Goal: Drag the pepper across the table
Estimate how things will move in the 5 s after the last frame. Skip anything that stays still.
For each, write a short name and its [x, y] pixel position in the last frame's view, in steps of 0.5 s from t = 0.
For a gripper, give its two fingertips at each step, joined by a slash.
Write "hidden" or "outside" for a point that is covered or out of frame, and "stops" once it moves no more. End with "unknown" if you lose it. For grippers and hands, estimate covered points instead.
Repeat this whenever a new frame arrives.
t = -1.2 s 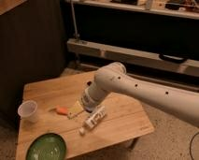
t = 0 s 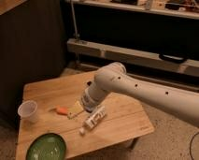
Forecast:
robot's right gripper: [90, 106]/[70, 117] [90, 106]/[70, 117] [89, 102]/[70, 115] [76, 92]/[61, 106] [70, 95]/[58, 110] [69, 100]/[58, 114] [67, 102]/[57, 116] [63, 104]/[53, 117] [60, 110]/[53, 119] [62, 109]/[55, 118] [61, 107]/[54, 116]

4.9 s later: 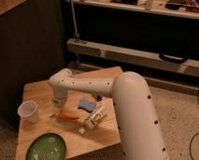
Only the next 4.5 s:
orange pepper: [67, 115] [67, 115] [67, 116] [67, 116] [70, 118] [77, 120] [83, 123] [90, 125] [97, 126] [102, 126]
white labelled plastic bottle: [94, 119] [94, 119] [94, 119] [94, 119] [95, 120] [98, 121] [102, 123] [105, 124] [109, 124] [112, 122]
robot's right gripper: [61, 107]/[55, 116] [61, 108]/[55, 117] [65, 110]/[58, 119] [64, 114]/[61, 117] [65, 115]/[63, 118] [73, 117]/[71, 120] [81, 120]/[78, 123] [89, 121]/[86, 124] [95, 121]/[92, 124] [101, 121]/[97, 123]

